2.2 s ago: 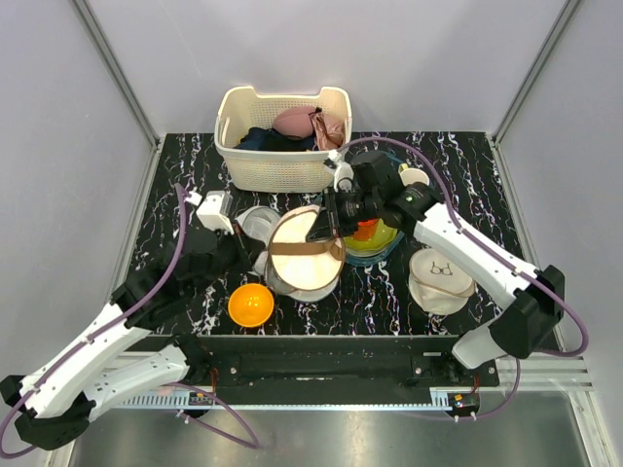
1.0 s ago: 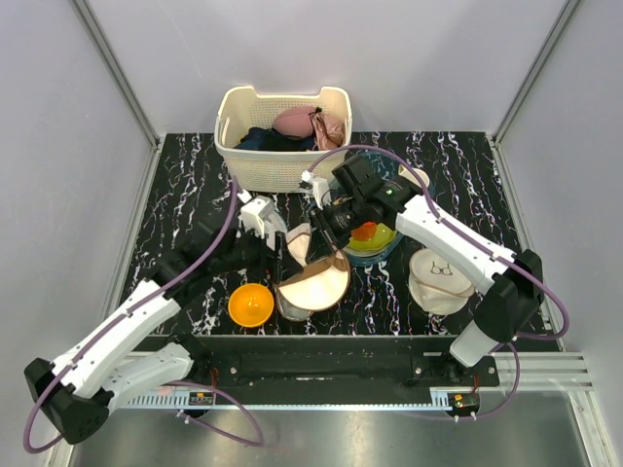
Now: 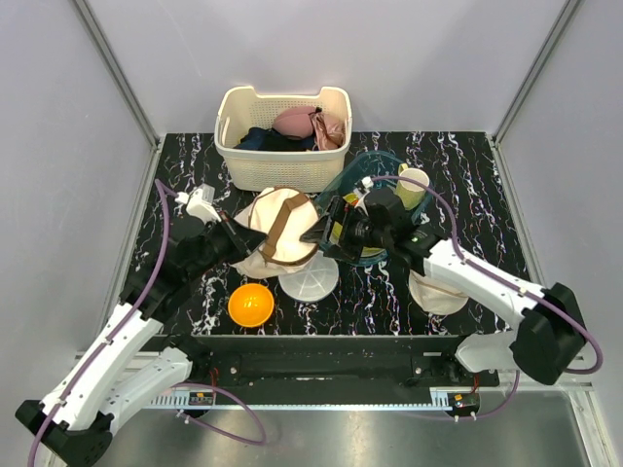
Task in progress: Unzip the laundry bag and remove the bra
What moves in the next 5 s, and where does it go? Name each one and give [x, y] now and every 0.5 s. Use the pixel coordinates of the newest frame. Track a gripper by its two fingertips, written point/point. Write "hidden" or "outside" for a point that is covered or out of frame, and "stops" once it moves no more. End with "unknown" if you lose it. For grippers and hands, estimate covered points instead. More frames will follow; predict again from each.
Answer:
cream laundry bag with brown trim: [277, 232] [285, 230] [293, 227] [291, 226] [289, 226] [287, 228] [299, 243] [311, 251] [311, 253] [286, 261] [284, 261]
robot's left gripper: [265, 235]/[265, 235] [254, 239]/[272, 231] [248, 250]/[267, 254] [269, 253]/[279, 257] [265, 242]/[275, 245] [269, 237]/[269, 237] [269, 238]/[269, 238] [274, 241]/[274, 241] [270, 231]/[277, 232] [229, 217]/[258, 217] [241, 232]/[270, 234]
robot's right gripper: [302, 238]/[324, 252] [299, 231]/[299, 232] [308, 216]/[308, 217] [305, 215]/[305, 216] [304, 213]/[304, 214] [304, 217]/[304, 217] [320, 242]/[320, 242] [331, 246]/[331, 246] [333, 243]/[333, 243] [288, 246]/[289, 246] [278, 234]/[290, 237]

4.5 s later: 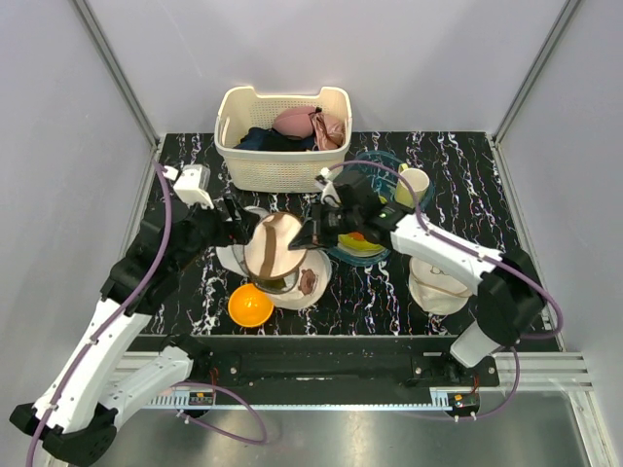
white bra: hidden hidden [291, 254] [291, 253] [291, 252] hidden hidden [304, 223] [309, 162] [326, 93] [314, 128]
yellow bra: [278, 275] [278, 269] [279, 264] [280, 260] [281, 258] [286, 257] [291, 257] [296, 260] [303, 257] stops
robot's left gripper: [228, 215]/[258, 215] [241, 231]/[269, 233] [244, 239]/[273, 246] [242, 243]/[266, 247] [246, 243]/[247, 243] [249, 239]/[250, 239] [251, 240]/[252, 240] [256, 239]/[257, 239] [256, 240]/[257, 240] [260, 239]/[261, 239] [262, 239]/[263, 239]
robot's right gripper: [292, 247]/[292, 247] [278, 235]/[289, 238] [260, 223]/[269, 229] [248, 212]/[254, 222] [294, 195]/[305, 203] [285, 245]/[301, 244] [306, 246]/[306, 246] [319, 208]/[319, 208] [339, 138]/[339, 138] [342, 67]/[342, 67] [322, 121]/[349, 130]

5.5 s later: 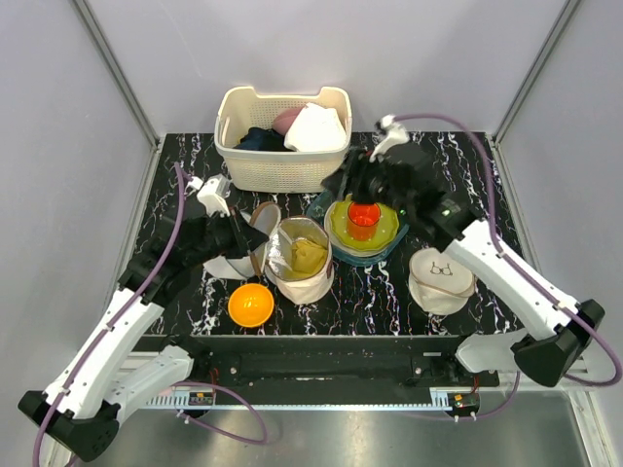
cream laundry bag with brown trim: [296, 257] [297, 257] [306, 270] [308, 270] [309, 270] [309, 272] [309, 271] [308, 268] [308, 265] [276, 180] [211, 152]
yellow bra: [308, 256] [309, 261] hidden [321, 263] [313, 249] [303, 202] [298, 169] [296, 157] [293, 144] stops
robot's left gripper: [266, 237]/[267, 237] [268, 237]/[269, 236] [271, 255]/[272, 255] [271, 255]/[272, 255] [271, 255]/[272, 255] [271, 256]/[272, 256] [271, 255]/[272, 255] [270, 256]/[271, 256] [272, 249]/[273, 249] [251, 176]/[252, 176] [170, 143]/[171, 143]
robot's right gripper: [323, 182]/[345, 183] [293, 257]/[311, 253] [308, 276]/[317, 275] [311, 250]/[311, 250] [311, 232]/[311, 232] [296, 154]/[296, 154] [314, 74]/[314, 74] [281, 81]/[291, 80] [293, 117]/[327, 116] [384, 138]/[421, 146] [395, 194]/[429, 203]

